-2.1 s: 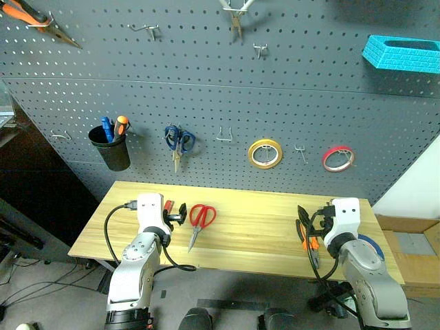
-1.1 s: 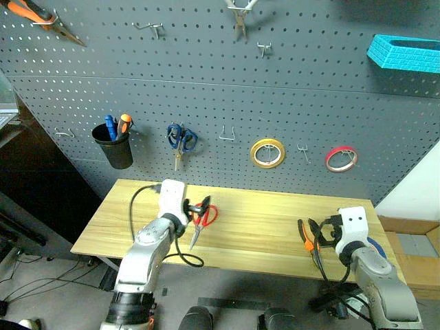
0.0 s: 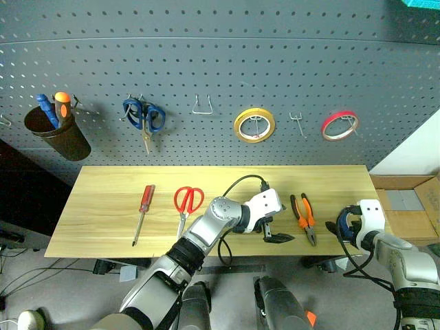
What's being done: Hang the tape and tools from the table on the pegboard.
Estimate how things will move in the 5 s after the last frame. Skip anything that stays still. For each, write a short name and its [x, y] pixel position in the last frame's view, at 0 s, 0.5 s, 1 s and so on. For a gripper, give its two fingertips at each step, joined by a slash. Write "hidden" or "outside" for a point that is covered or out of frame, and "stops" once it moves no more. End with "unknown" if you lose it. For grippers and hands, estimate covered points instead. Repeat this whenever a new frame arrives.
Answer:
blue tape roll: [357, 224] [360, 223] [363, 224] [357, 217] [346, 196] [334, 172] [321, 153] [297, 160] [294, 153] [288, 153] [292, 142]
orange and black pliers: [304, 219] [305, 218] [307, 219] [307, 219] [305, 224] [303, 229] [301, 234] [302, 236] [303, 235] [301, 233] [304, 226]
red-handled scissors: [186, 207] [188, 205] [190, 205] [190, 204] [191, 209] [191, 215] [192, 220] [194, 220] [195, 220] [192, 221] [191, 213]
red-handled screwdriver: [144, 212] [146, 210] [147, 210] [148, 209] [149, 214] [151, 221] [153, 227] [155, 226] [155, 225] [153, 226] [151, 219]
left gripper: [285, 207]/[296, 238] [280, 208]/[289, 239] [279, 204]/[289, 234] [285, 202]/[294, 234] [273, 185]/[287, 211] [257, 169]/[278, 190] [244, 155]/[269, 172] [238, 153]/[265, 168] [237, 164]/[263, 179] [236, 183]/[260, 199] [239, 202]/[259, 223]
right gripper: [325, 223]/[353, 209] [324, 218]/[351, 206] [324, 219]/[351, 207] [337, 218]/[345, 214] [325, 200]/[333, 196] [311, 179]/[320, 174] [296, 164]/[305, 158] [277, 170]/[286, 165] [281, 180]/[293, 175] [286, 206]/[303, 202] [291, 204]/[315, 196]

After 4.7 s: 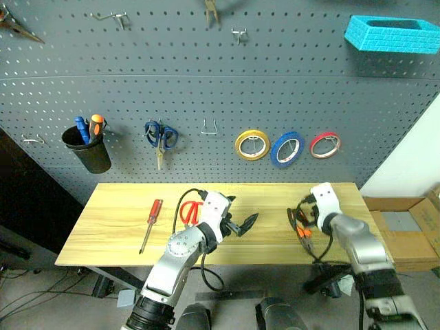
blue tape roll: [287, 149] [295, 137] [298, 131] [298, 129] [298, 129] [299, 129] [307, 139] [309, 144] [312, 138] [315, 133] [313, 132]
orange and black pliers: [301, 230] [306, 224] [306, 220] [305, 218] [306, 217] [272, 190] [232, 84] [225, 54] [228, 66] [230, 80] [225, 92]
red-handled scissors: [190, 219] [191, 210] [190, 206] [189, 204] [188, 204] [188, 204] [195, 208] [199, 208] [199, 203] stops
red-handled screwdriver: [152, 224] [150, 215] [148, 210] [147, 209] [146, 209] [145, 210] [154, 209] [159, 207] [157, 202] stops
left gripper: [236, 197]/[258, 213] [241, 205]/[259, 229] [243, 208]/[260, 235] [243, 208]/[261, 234] [242, 208]/[258, 234] [228, 199]/[254, 219] [169, 142]/[208, 155] [191, 134]/[223, 146] [192, 134]/[225, 144] [192, 135]/[226, 143] [200, 136]/[232, 145]
right gripper: [288, 208]/[311, 195] [292, 200]/[317, 197] [294, 196]/[313, 196] [292, 195]/[305, 193] [293, 193]/[305, 192] [258, 181]/[274, 170] [216, 74]/[247, 67] [208, 41]/[239, 37] [212, 54]/[241, 48] [215, 68]/[243, 60] [222, 102]/[255, 84]

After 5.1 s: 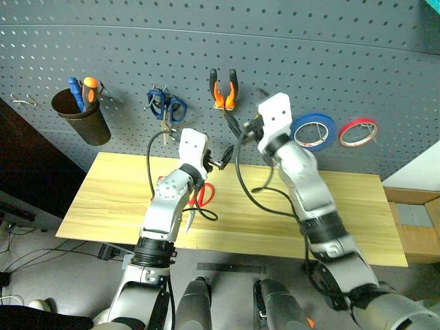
blue tape roll: [313, 132] [298, 134] [301, 134] [304, 135] [305, 134] [306, 132] [305, 131] [306, 128] stops
orange and black pliers: [224, 93] [212, 101] [217, 101] [219, 100] [219, 98] [219, 96] [217, 94] [215, 91] stops
red-handled screwdriver: [155, 201] [149, 209] [152, 208] [155, 207] [154, 206] [153, 205] stops
left gripper: [201, 137]/[234, 145] [172, 190]/[205, 193] [168, 204]/[194, 208] [160, 212]/[184, 219] [166, 210]/[192, 216] [172, 208]/[200, 213] [179, 208]/[211, 212] [175, 215]/[201, 219] [173, 211]/[196, 215] [177, 212]/[202, 217] [186, 214]/[195, 216]
right gripper: [224, 110]/[258, 89] [240, 219]/[253, 188] [235, 223]/[246, 192] [231, 227]/[241, 195] [230, 225]/[241, 194] [229, 224]/[240, 193] [228, 221]/[239, 190] [230, 219]/[242, 190] stops

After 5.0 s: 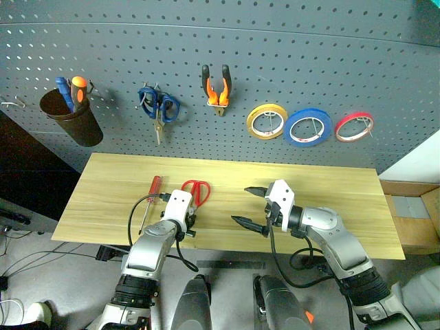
blue tape roll: [307, 127] [313, 128] [318, 129] [320, 144] [314, 148] [310, 149] [307, 150] [304, 149] [301, 148] [300, 143] [307, 135]
orange and black pliers: [217, 90] [221, 89] [228, 88] [240, 105] [236, 111] [234, 114] [231, 116] [228, 116] [225, 115] [221, 111] [223, 99]
red-handled scissors: [193, 199] [189, 201] [177, 192] [156, 133] [174, 124] [177, 128] [180, 132] [177, 133] [173, 135] [167, 133] [163, 123]
red-handled screwdriver: [151, 202] [153, 200] [155, 198] [166, 204] [165, 210] [164, 211] [163, 212] [161, 212] [159, 212] [156, 211] [161, 204]
left gripper: [186, 214]/[195, 216] [180, 216]/[187, 218] [166, 208]/[173, 210] [146, 155]/[154, 156] [163, 144]/[170, 147] [166, 147]/[174, 150] [170, 151]/[177, 153] [159, 164]/[175, 167] [146, 182]/[173, 185] [124, 195]/[161, 199] [124, 187]/[162, 190]
right gripper: [231, 217]/[244, 189] [233, 210]/[249, 184] [234, 200]/[254, 175] [232, 161]/[260, 142] [236, 160]/[263, 142] [237, 161]/[264, 143] [237, 162]/[265, 144] [234, 171]/[260, 152] [229, 183]/[253, 160] [216, 199]/[236, 171] [208, 199]/[227, 171]

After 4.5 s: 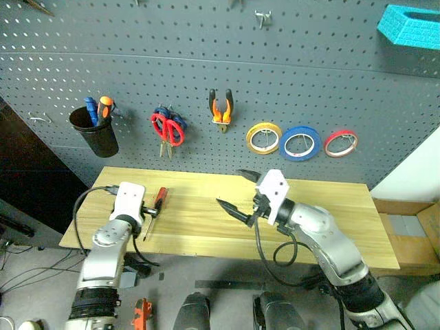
blue tape roll: [300, 143] [307, 135] [314, 127] [318, 121] [316, 115] [315, 115] [318, 122] [323, 138] [328, 153] stops
orange and black pliers: [221, 111] [223, 99] [224, 88] [223, 78] [216, 73] [215, 73] [223, 79] [240, 96] [256, 112] stops
red-handled scissors: [167, 133] [163, 123] [159, 114] [152, 106] [146, 104] [143, 104] [152, 106] [173, 116] [195, 126] stops
red-handled screwdriver: [156, 211] [161, 204] [166, 197] [169, 192] [165, 192] [153, 193] [134, 169] [111, 100] [87, 31] [94, 47] [93, 54]
left gripper: [124, 195]/[161, 199] [124, 187]/[162, 190] [124, 179]/[163, 181] [135, 175]/[174, 177] [145, 184]/[177, 186] [146, 188]/[160, 189] [132, 165]/[139, 166] [108, 98]/[116, 98] [85, 30]/[93, 31] [91, 41]/[99, 42] [90, 46]/[99, 47]
right gripper: [216, 199]/[236, 171] [208, 199]/[227, 171] [199, 200]/[218, 171] [192, 200]/[210, 171] [201, 201]/[219, 173] [198, 198]/[216, 171] [189, 183]/[209, 156] [173, 148]/[200, 122] [157, 113]/[191, 89] [163, 116]/[196, 93] [165, 119]/[197, 96]

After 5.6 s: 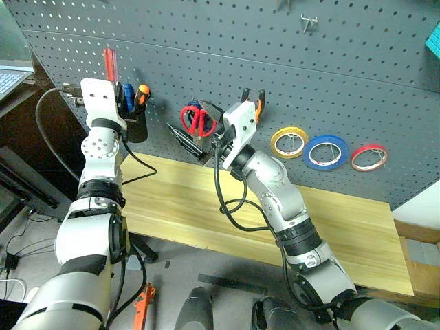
blue tape roll: [326, 153] [326, 153] [321, 150] [318, 147] [318, 143] [321, 135] [324, 128] [326, 128] [328, 130] [331, 131] [334, 133]
orange and black pliers: [253, 111] [253, 111] [247, 110] [241, 108] [239, 103] [238, 93] [236, 82] [238, 83] [242, 83] [245, 83] [250, 84]
red-handled scissors: [197, 126] [196, 126] [191, 125] [185, 124] [182, 121] [176, 113] [170, 105] [173, 105] [177, 104] [181, 103] [186, 103]
red-handled screwdriver: [115, 84] [98, 24] [93, 32] [84, 36] [74, 40] [73, 47] [71, 53] [74, 60] [79, 68] [82, 74] [90, 74]
left gripper: [112, 80]/[119, 81] [94, 15]/[102, 15] [89, 22]/[97, 22] [80, 27]/[88, 27] [70, 32]/[79, 32] [70, 40]/[78, 40] [69, 48]/[77, 48] [53, 48]/[76, 49] [35, 46]/[76, 49] [19, 44]/[75, 48] [53, 89]/[110, 85]
right gripper: [166, 123]/[199, 100] [166, 118]/[199, 95] [170, 121]/[202, 98] [175, 126]/[205, 103] [177, 129]/[207, 106] [177, 130]/[206, 107] [177, 131]/[206, 109] [177, 130]/[206, 107] [176, 129]/[205, 106] [175, 128]/[203, 105] [198, 140]/[226, 116]

